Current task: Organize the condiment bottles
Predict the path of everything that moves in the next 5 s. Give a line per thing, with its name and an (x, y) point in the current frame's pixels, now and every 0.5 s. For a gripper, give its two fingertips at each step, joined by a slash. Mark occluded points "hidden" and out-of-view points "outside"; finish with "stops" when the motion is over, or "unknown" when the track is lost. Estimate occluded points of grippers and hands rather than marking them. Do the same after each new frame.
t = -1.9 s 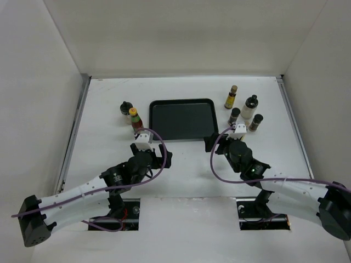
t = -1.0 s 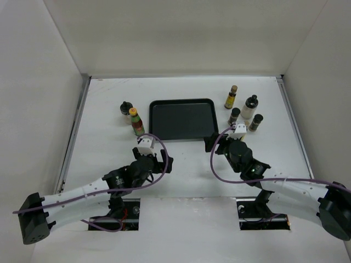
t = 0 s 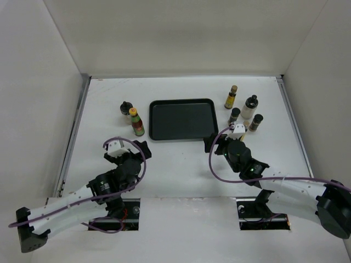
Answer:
red sauce bottle with yellow cap: (137, 122) (137, 122) hidden hidden hidden hidden hidden hidden (160, 101) stops
robot's left gripper: (126, 149)/(145, 141) (117, 138)/(135, 128) (122, 123)/(137, 117) (128, 113)/(139, 110) (130, 111)/(136, 109) (137, 91)/(144, 89) (154, 88)/(160, 87) (155, 89)/(163, 88) (139, 87)/(158, 81) (115, 114)/(130, 106) (118, 106)/(133, 99)
robot's right gripper: (204, 138)/(221, 137) (204, 138)/(221, 137) (203, 142)/(209, 141) (193, 147)/(207, 143) (193, 147)/(207, 143) (193, 147)/(207, 142) (193, 146)/(208, 141) (193, 145)/(209, 140) (196, 142)/(212, 138) (197, 144)/(209, 141) (195, 147)/(209, 142)

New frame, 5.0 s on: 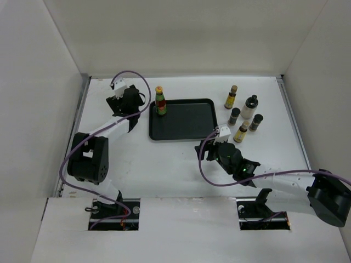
small yellow-label bottle: (241, 132) (241, 132) (241, 132) (241, 132) (241, 132) (241, 132) (241, 132) (241, 132) (221, 123) (185, 109) (174, 102)
robot's left gripper: (118, 106)/(133, 99) (121, 110)/(132, 105) (137, 112)/(150, 108) (151, 123)/(163, 122) (148, 121)/(168, 118) (128, 129)/(147, 122) (130, 140)/(147, 133) stops
robot's right gripper: (195, 147)/(209, 142) (195, 146)/(210, 142) (195, 146)/(210, 142) (205, 140)/(206, 140) (206, 138)/(208, 137) (227, 120)/(244, 124) (239, 117)/(254, 122) (241, 121)/(247, 123) (228, 115)/(234, 116) (178, 99)/(184, 98) (171, 95)/(177, 94)

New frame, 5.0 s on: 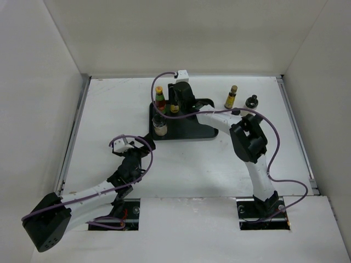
small yellow-label bottle: (231, 97) (231, 97) (231, 97) (231, 97) (216, 89) (179, 117) (176, 123) stops
small black-capped spice jar: (234, 116) (234, 116) (234, 116) (234, 116) (234, 116) (234, 116) (234, 116) (234, 116) hidden (211, 102) (188, 101)
robot's left gripper: (133, 141)/(149, 133) (133, 142)/(150, 135) (133, 143)/(149, 136) (134, 143)/(151, 136) (135, 143)/(152, 137) (135, 143)/(152, 136) (136, 143)/(153, 136) stops
robot's right gripper: (170, 95)/(178, 94) (187, 78)/(201, 77) (228, 81)/(242, 83) (232, 87)/(238, 88) (217, 80)/(223, 80) (177, 107)/(183, 105) (168, 118)/(180, 114) (217, 98)/(235, 100) (231, 109)/(241, 111) (213, 98)/(221, 98) (186, 94)/(194, 93)

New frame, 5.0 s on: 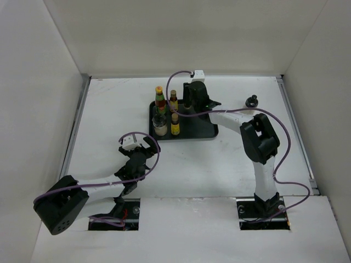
small black-capped spice jar: (187, 101) (183, 108) stops
small black-capped spice jar: hidden hidden (256, 123) hidden hidden hidden (195, 103) (195, 105) stops
robot's right gripper: (185, 94)/(193, 94) (178, 101)/(190, 100) (207, 94)/(222, 95) (252, 111)/(267, 119) (253, 113)/(261, 117) (220, 96)/(228, 98) (195, 97)/(203, 97) (190, 102)/(199, 102) (192, 96)/(206, 97) (245, 89)/(263, 96) (245, 101)/(256, 104)

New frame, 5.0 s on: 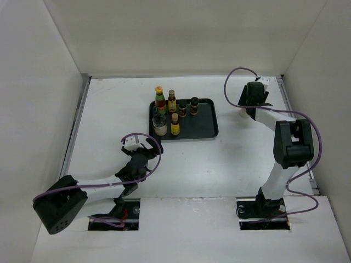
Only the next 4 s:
white bottle with black lid: (248, 106) (227, 101) (210, 103) (207, 104) stops
robot's left gripper: (142, 143)/(159, 138) (142, 143)/(159, 138) (142, 143)/(159, 138) (142, 143)/(160, 138) (143, 142)/(160, 137) (150, 140)/(168, 137) (157, 154)/(177, 155) (166, 162)/(186, 166) (173, 163)/(192, 167)
robot's right gripper: (245, 101)/(256, 104) (223, 95)/(236, 97) (204, 97)/(216, 98) (203, 97)/(217, 97) (209, 88)/(227, 90) (221, 120)/(238, 125) (227, 117)/(243, 125) (232, 121)/(246, 130) (235, 119)/(249, 128)

